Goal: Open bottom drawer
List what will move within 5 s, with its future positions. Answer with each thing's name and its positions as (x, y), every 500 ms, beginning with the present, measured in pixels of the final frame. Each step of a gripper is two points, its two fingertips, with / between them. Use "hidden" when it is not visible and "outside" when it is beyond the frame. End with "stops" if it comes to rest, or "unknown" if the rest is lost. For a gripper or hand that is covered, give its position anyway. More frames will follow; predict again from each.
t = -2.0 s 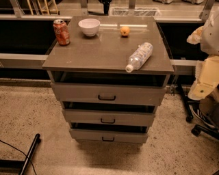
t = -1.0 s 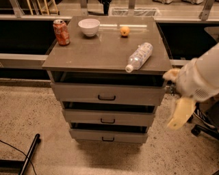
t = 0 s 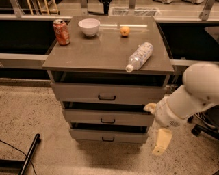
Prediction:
robot gripper with yellow fingers: (144, 109)/(154, 153) (139, 132)/(147, 172) (136, 143)/(145, 174) (132, 141)/(136, 174) (130, 142)/(129, 174) (129, 142)/(126, 174) (128, 143)/(125, 174) (126, 144)/(126, 174) (126, 140)/(128, 171) (127, 133)/(129, 164) (128, 130)/(129, 160)

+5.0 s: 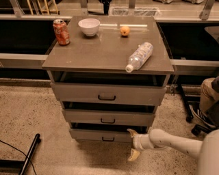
gray drawer with black handle: (108, 133) (108, 133) (108, 133) (108, 133) (108, 133) (108, 134) (108, 133) (108, 134) (108, 135) (108, 136) (108, 138)
robot gripper with yellow fingers: (128, 130)/(129, 160) (130, 130)/(130, 158) (131, 130)/(131, 154) (132, 130)/(131, 149) (132, 131)/(131, 144) (132, 131)/(131, 147) (133, 130)/(133, 154) (132, 132)/(132, 151) (131, 133)/(131, 148) (130, 136)/(130, 147) (129, 141)/(131, 150)

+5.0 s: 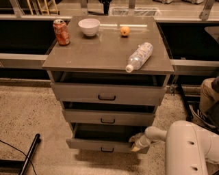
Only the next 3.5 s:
gray drawer with black handle: (108, 138) (108, 139) (107, 140) (107, 140) (107, 140) (107, 145) (106, 149) (106, 149)
robot gripper with yellow fingers: (129, 141)/(131, 150) (130, 136)/(133, 156) (131, 131)/(133, 158) (132, 136)/(134, 162) (131, 144)/(132, 165) (130, 152)/(131, 166) (129, 161)/(131, 171) (128, 156)/(134, 174)

